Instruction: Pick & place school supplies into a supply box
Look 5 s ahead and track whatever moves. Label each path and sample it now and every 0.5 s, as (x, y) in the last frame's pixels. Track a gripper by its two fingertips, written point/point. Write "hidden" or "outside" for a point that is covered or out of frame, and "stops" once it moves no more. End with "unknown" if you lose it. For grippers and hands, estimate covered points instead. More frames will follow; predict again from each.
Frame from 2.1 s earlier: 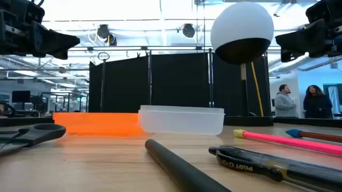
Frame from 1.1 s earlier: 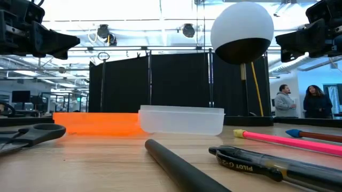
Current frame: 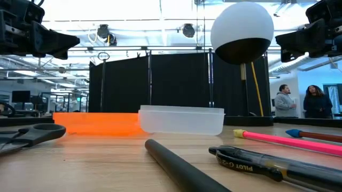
robot's left gripper: (79, 40)/(77, 39) (79, 40)/(77, 39) (79, 40)/(77, 39) (79, 40)/(77, 39) (79, 37)/(77, 35) (78, 38)/(75, 35) (79, 33)/(77, 32) (85, 40)/(84, 39) (84, 30)/(83, 29) (85, 35)/(84, 34) (85, 35)/(84, 34)
robot's right gripper: (278, 52)/(278, 52) (278, 52)/(278, 52) (278, 52)/(278, 52) (278, 52)/(278, 52) (278, 52)/(278, 52) (271, 38)/(271, 38) (261, 12)/(261, 12) outside outside outside outside

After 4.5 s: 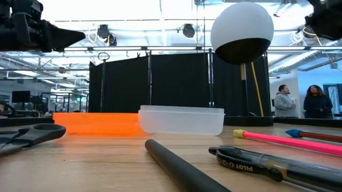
black and grey pen: hidden hidden hidden (337, 134) (292, 97) (247, 60) (189, 47) (172, 46) (163, 81) (170, 99) hidden
robot's left gripper: (85, 35)/(84, 34) (85, 35)/(84, 34) (85, 38)/(84, 37) (85, 38)/(84, 37) (85, 34)/(84, 33) (85, 34)/(84, 33) (85, 34)/(84, 33) (85, 33)/(84, 32) (84, 29)/(83, 28) (84, 29)/(83, 28) (82, 26)/(80, 24)
robot's right gripper: outside outside outside outside outside (253, 63)/(255, 65) (188, 57)/(190, 58) (171, 47)/(172, 49) (158, 91)/(160, 92) (171, 113)/(173, 114) (179, 128)/(181, 129)

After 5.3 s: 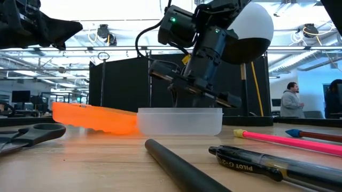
robot's left gripper: (82, 26)/(80, 24) (82, 26)/(81, 24) (83, 33)/(82, 32) (79, 45)/(77, 42) (80, 50)/(78, 47) (86, 56)/(85, 53) (84, 30)/(84, 30) outside outside outside outside
robot's right gripper: (174, 127)/(183, 131) (171, 69)/(178, 74) (193, 60)/(194, 60) (206, 62)/(206, 62) (237, 29)/(237, 29) (262, 41)/(262, 41) (264, 33)/(264, 33) (265, 45)/(265, 45) (266, 55)/(266, 55) stops

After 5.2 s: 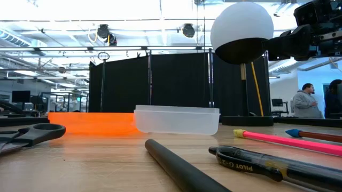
black-handled scissors: (22, 138) (25, 138) (25, 138) (24, 138) (24, 138) (24, 138) (24, 138) (24, 138) (24, 138) (29, 139) (38, 142)
pink highlighter: hidden hidden hidden (30, 119) (32, 132) (29, 132) stops
robot's left gripper: outside outside outside (20, 33)/(20, 33) outside outside outside outside outside outside outside

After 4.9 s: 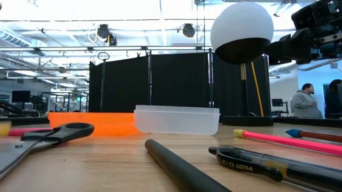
yellow highlighter: (2, 129) (24, 52) (121, 132) stops
robot's left gripper: outside outside (101, 24)/(101, 24) outside outside (86, 24)/(86, 24) (79, 31)/(78, 31) (92, 49)/(91, 49) (93, 45)/(92, 44) (93, 41)/(92, 40) (93, 39)/(93, 39)
robot's right gripper: (267, 60)/(267, 60) (267, 60)/(267, 60) (267, 61)/(267, 61) (267, 60)/(267, 60) (265, 47)/(265, 47) (265, 48)/(265, 48) (258, 54)/(258, 54) (242, 28)/(242, 28) (254, 34)/(254, 34) (275, 88)/(279, 87) (292, 111)/(314, 114)

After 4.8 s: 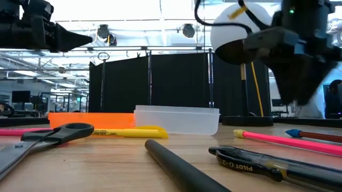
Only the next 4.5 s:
brown pencil with blue eraser: (320, 137) (320, 137) (320, 137) (320, 137) (320, 137) (315, 137) stops
robot's left gripper: (93, 39)/(92, 39) (93, 41)/(93, 41) (93, 41)/(93, 42) (93, 44)/(93, 44) (93, 45)/(93, 45) stops
robot's right gripper: (292, 107)/(306, 107) (284, 118)/(307, 120) (276, 135)/(297, 136) (290, 138)/(307, 138) (298, 145)/(313, 145) (299, 147)/(315, 147) (280, 143)/(294, 143) (287, 151)/(301, 150) (296, 154)/(310, 153) (297, 154)/(312, 153)

